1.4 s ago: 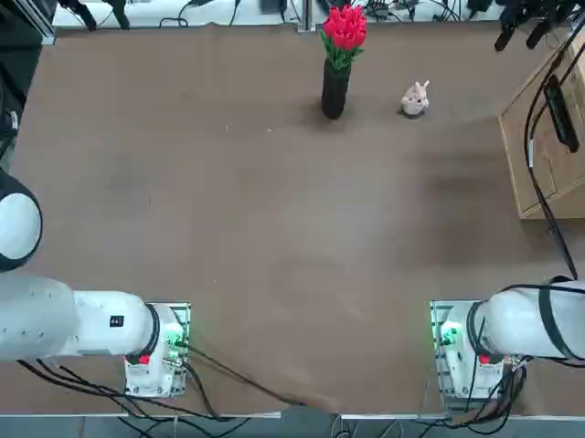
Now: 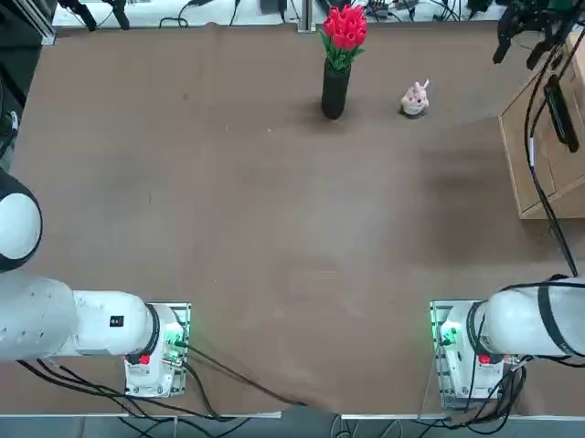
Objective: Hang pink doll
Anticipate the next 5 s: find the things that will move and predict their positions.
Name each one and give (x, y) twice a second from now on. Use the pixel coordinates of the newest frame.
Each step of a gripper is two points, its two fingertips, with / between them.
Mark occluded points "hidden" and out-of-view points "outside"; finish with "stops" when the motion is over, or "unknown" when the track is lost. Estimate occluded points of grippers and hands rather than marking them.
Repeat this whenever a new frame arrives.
pink bunny doll: (415, 100) (415, 100) (415, 100) (415, 100) (414, 100) (414, 100) (414, 100) (431, 91) (465, 72) (498, 54) (512, 50)
right gripper: (496, 62)/(529, 68) (463, 69)/(488, 80) (430, 75)/(447, 93) (405, 82)/(415, 103) (404, 87)/(412, 108) (404, 92)/(409, 111) (405, 96)/(408, 109) (422, 89)/(423, 98) (455, 70)/(455, 78) (488, 50)/(487, 58) (501, 44)/(501, 52)

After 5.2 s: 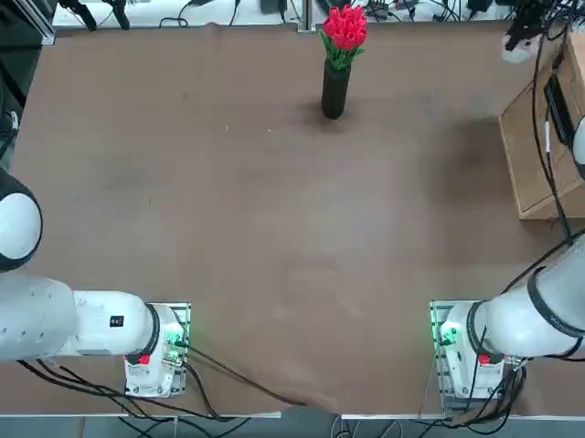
pink bunny doll: (518, 48) (524, 58) (528, 67) (528, 72) (528, 75) (529, 77) stops
right gripper: (507, 41)/(507, 49) (514, 50)/(514, 58) (518, 59)/(519, 67) (517, 64)/(518, 73) (518, 67)/(519, 76) (518, 68)/(520, 78) (516, 68)/(518, 78) (516, 67)/(519, 80) (516, 58)/(523, 84) (511, 38)/(525, 67) (504, 11)/(525, 35)

